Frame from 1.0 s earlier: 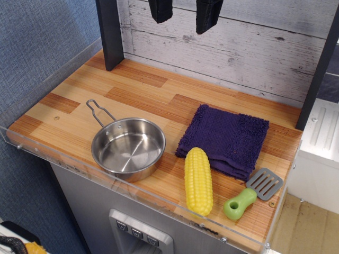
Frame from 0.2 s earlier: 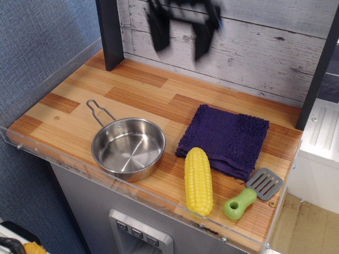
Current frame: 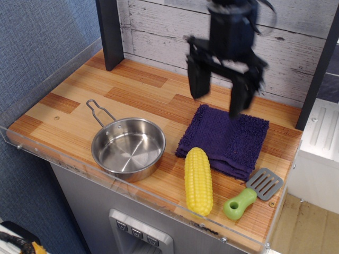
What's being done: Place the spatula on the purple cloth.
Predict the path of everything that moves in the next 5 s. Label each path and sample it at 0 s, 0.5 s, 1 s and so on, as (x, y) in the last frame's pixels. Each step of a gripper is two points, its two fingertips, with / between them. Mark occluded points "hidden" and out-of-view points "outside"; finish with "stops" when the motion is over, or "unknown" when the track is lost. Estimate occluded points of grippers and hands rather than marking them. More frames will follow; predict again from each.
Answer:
green-handled spatula: (253, 194) (253, 194) (253, 194) (253, 194) (253, 194) (254, 189) (254, 182) (220, 109) (174, 48) (123, 45) (119, 76)
yellow toy corn cob: (199, 183) (199, 183) (199, 183) (197, 185) (194, 188) stops
black robot gripper: (199, 98)/(235, 117) (195, 124)/(234, 147) (192, 150)/(234, 176) (209, 176)/(247, 203) (226, 195)/(260, 221) (228, 196)/(255, 218) (232, 192)/(249, 207) (200, 119)/(216, 128) (156, 57)/(171, 63) (108, 54)/(122, 59) (104, 84)/(118, 89)

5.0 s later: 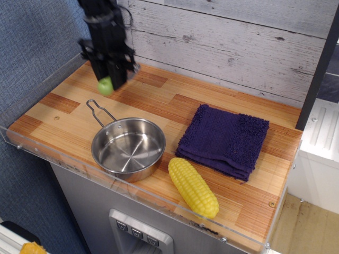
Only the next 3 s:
green-handled spatula: (119, 76) (128, 79) (137, 81) (141, 88) (145, 96) stops
black robot gripper: (104, 84)/(118, 89) (113, 86)/(127, 92) (121, 89)/(136, 95) (122, 95)/(144, 102) (123, 101)/(151, 108) (125, 53)/(156, 62) (122, 24)/(157, 33)

